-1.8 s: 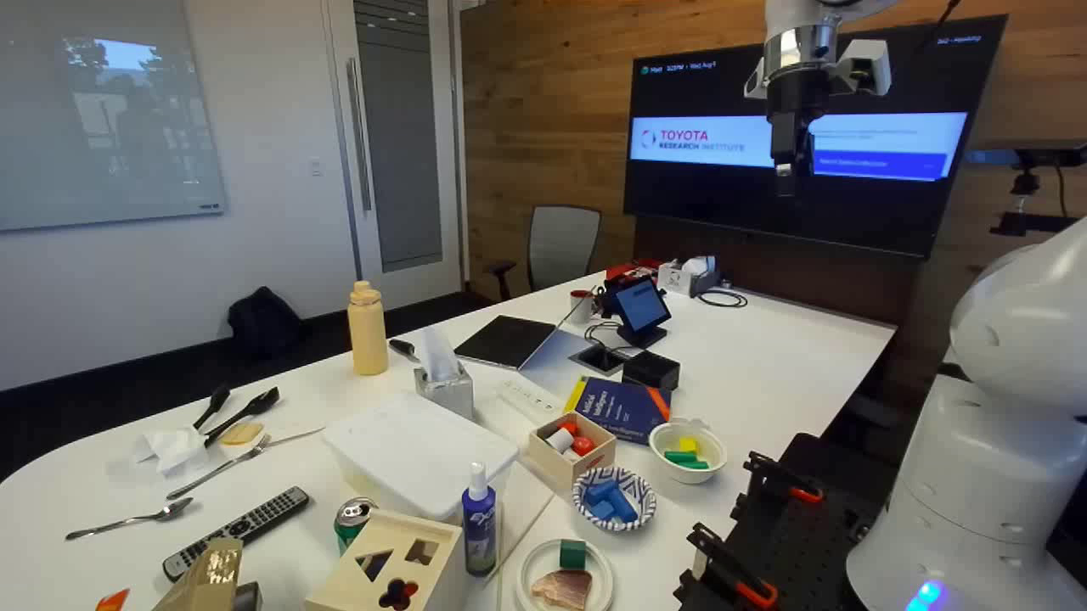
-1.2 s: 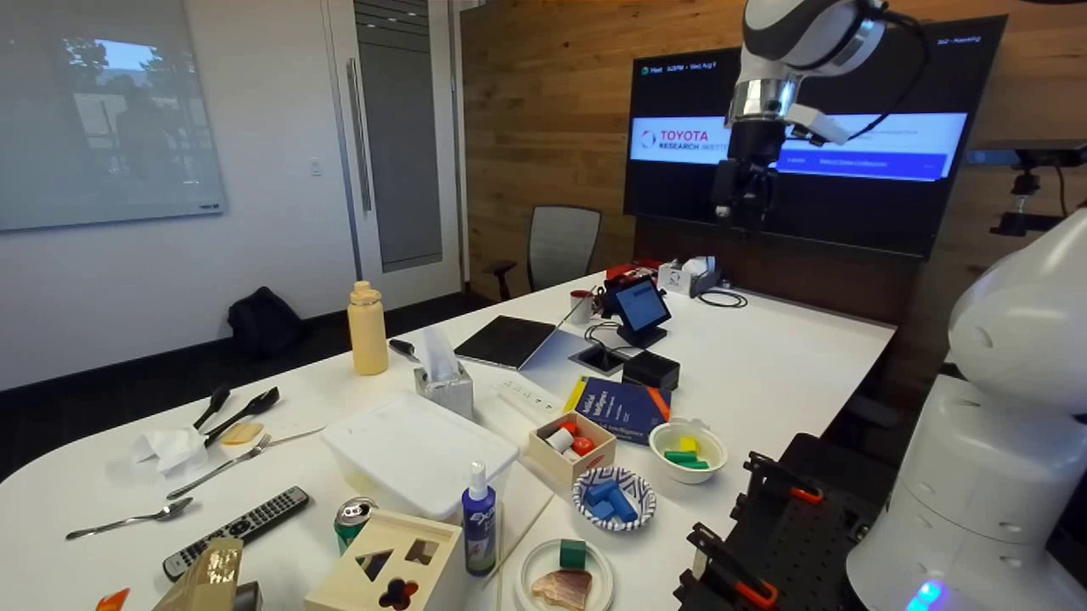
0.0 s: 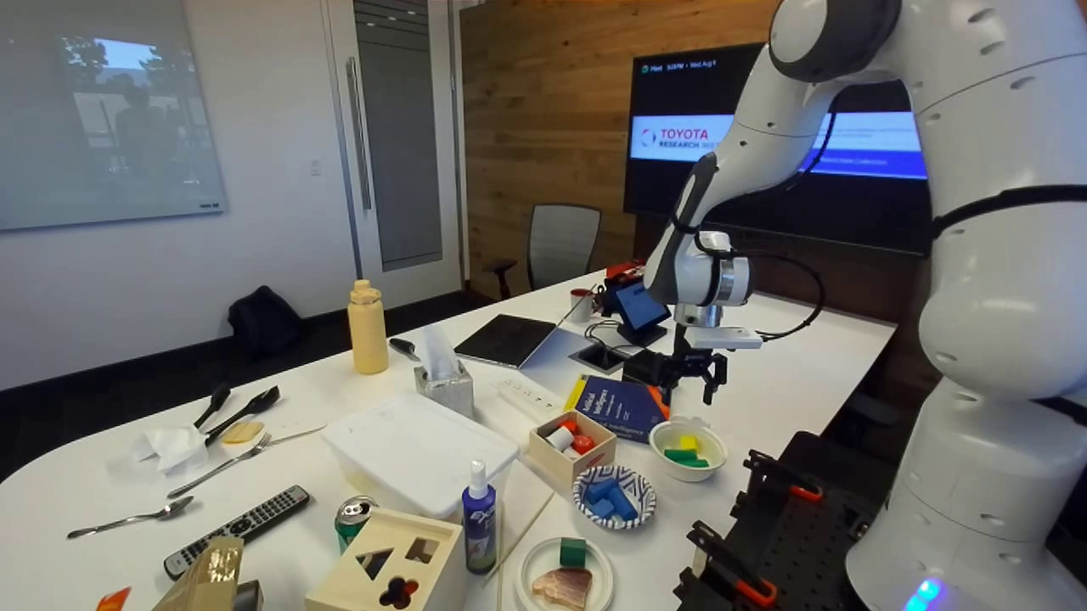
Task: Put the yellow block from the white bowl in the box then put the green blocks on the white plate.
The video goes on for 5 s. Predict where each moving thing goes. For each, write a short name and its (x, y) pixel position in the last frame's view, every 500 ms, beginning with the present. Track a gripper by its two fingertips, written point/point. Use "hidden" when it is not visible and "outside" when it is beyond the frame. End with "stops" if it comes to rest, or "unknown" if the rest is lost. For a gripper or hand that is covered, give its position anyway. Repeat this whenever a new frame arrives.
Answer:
yellow block: (688, 446) (688, 446) (688, 446) (687, 446) (683, 446) (683, 446) (683, 446) (682, 442) (666, 432) (630, 416) (593, 401)
gripper: (706, 403)/(668, 405) (714, 423)/(677, 425) (710, 434)/(672, 435) (706, 444)/(682, 445) (695, 451)/(693, 451) (701, 446)/(687, 447) (704, 437)/(673, 440) (695, 445)/(674, 449) (688, 426)/(667, 429) (629, 391)/(609, 391) (602, 401)/(582, 402)

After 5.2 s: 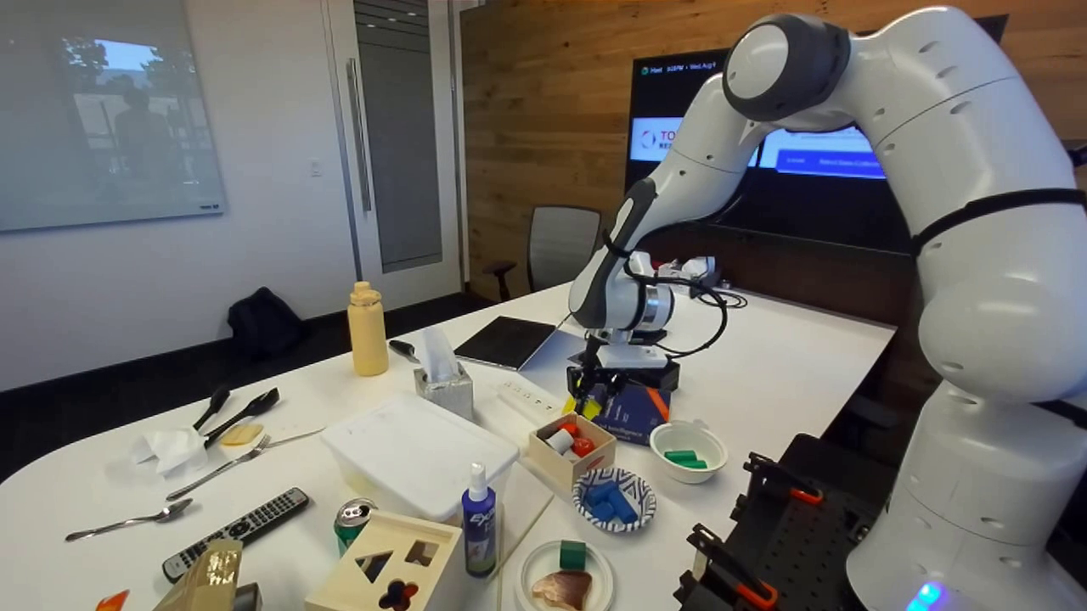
yellow block: (589, 409) (577, 428) stops
gripper: (600, 410)/(580, 411) (610, 407)/(578, 407) (672, 392)/(636, 388) (702, 422)/(663, 419) (700, 440)/(661, 438) (701, 444)/(663, 443) (709, 449)/(670, 448) (709, 450)/(670, 449) (705, 453)/(666, 453) (702, 453)/(664, 454) (696, 459)/(668, 460)

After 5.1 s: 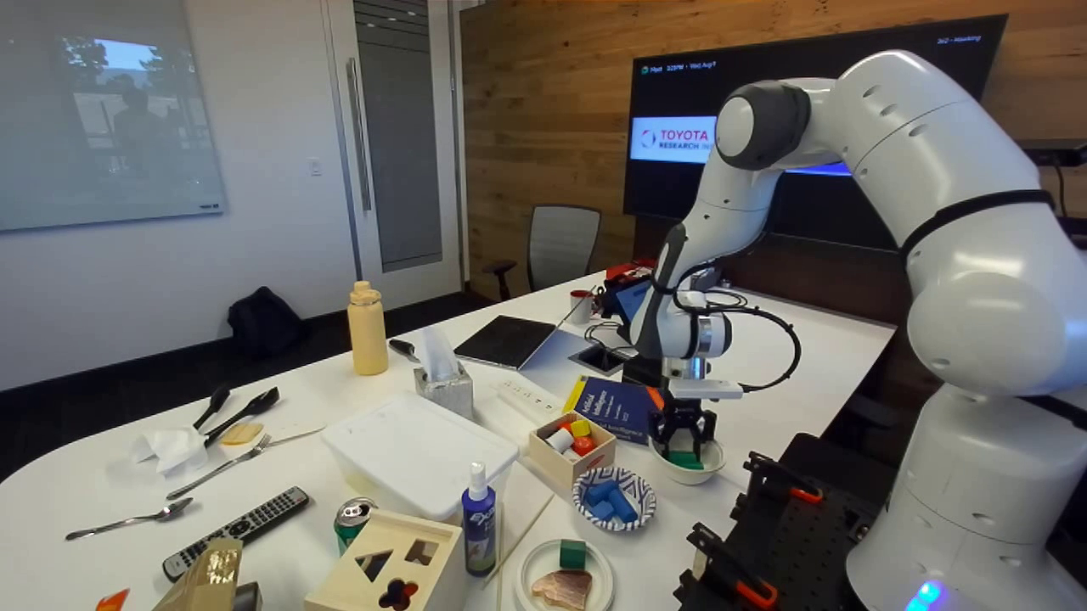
green cylinder block: (683, 458) (662, 459) (642, 459) (620, 466) (592, 496) (565, 525) (550, 552) (543, 562) stops
gripper: (696, 459)/(668, 460) (696, 445)/(669, 446) (680, 434)/(654, 438) (627, 466)/(604, 478) (591, 516)/(573, 537) (564, 530)/(551, 556) (558, 536)/(548, 566) (554, 543)/(542, 581) (592, 503)/(570, 535) (649, 416)/(617, 427) (688, 414)/(651, 421)

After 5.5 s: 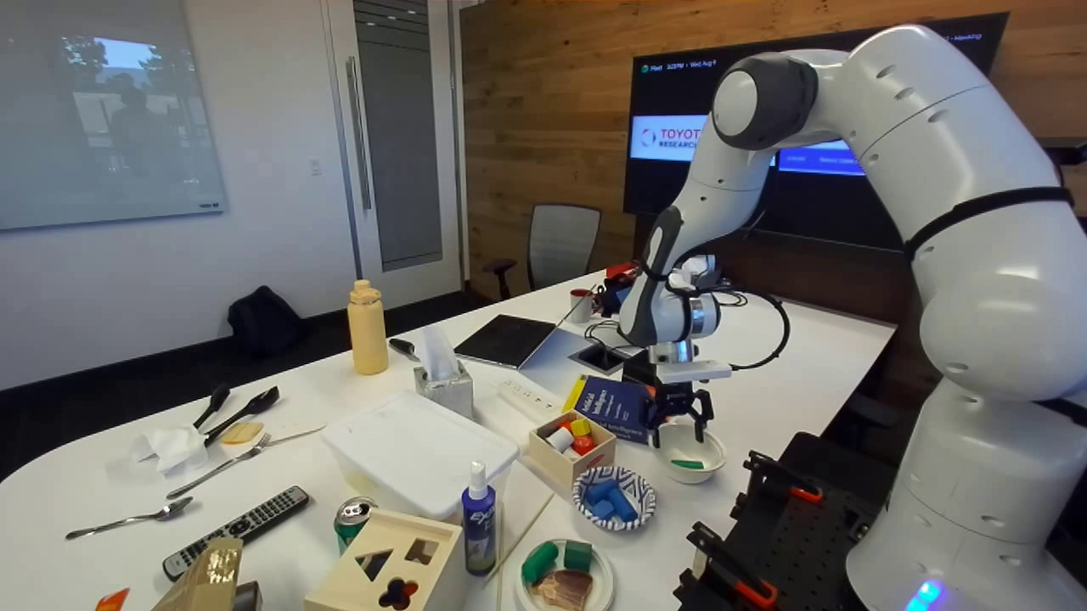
green block: (688, 465) (688, 465) (688, 465) (684, 459) (679, 453) (663, 434) (626, 475) (594, 511) (593, 560) (588, 582) (590, 588)
gripper: (698, 441)/(659, 446) (710, 451)/(670, 456) (710, 458)/(670, 462) (701, 461)/(673, 464) (694, 447)/(667, 450) (674, 423)/(648, 431) (633, 462)/(610, 477) (603, 491)/(580, 510) (599, 540)/(578, 563) (592, 560)/(570, 585) (603, 541)/(570, 570)

